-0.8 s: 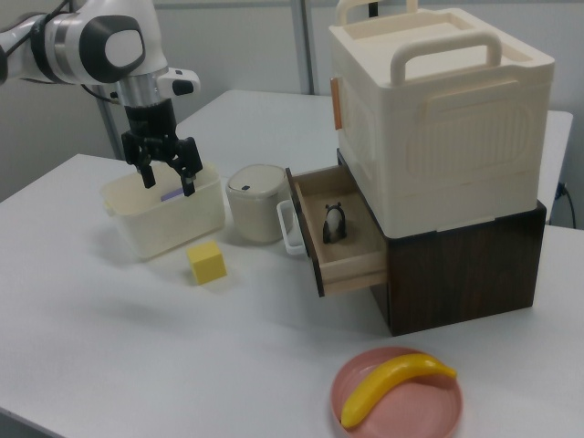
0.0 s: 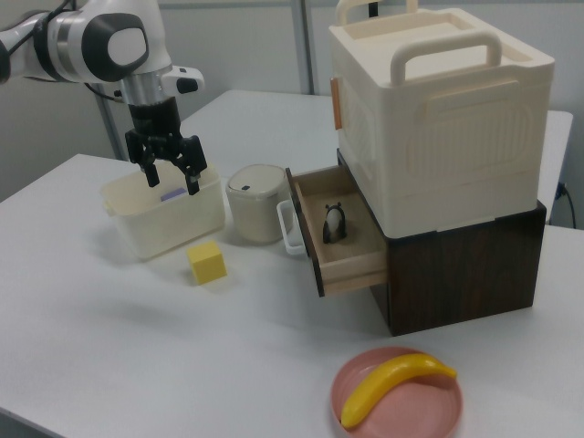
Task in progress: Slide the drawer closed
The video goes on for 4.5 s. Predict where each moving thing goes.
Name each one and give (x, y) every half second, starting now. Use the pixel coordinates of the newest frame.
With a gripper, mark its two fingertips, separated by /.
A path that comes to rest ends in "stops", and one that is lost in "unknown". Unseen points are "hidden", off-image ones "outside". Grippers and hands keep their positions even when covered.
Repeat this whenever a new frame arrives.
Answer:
wooden drawer with white handle: (356, 224) (356, 224) (356, 224) (356, 224) (357, 223) (377, 219) (396, 215) (415, 211) stops
gripper: (194, 193)/(157, 186) (192, 195)/(161, 190) (182, 197)/(174, 196) (182, 198)/(177, 197) (209, 214)/(208, 213) (263, 226)/(263, 225) (309, 224)/(309, 224) (341, 225)/(341, 223) (306, 201)/(303, 199) (211, 189)/(190, 186)

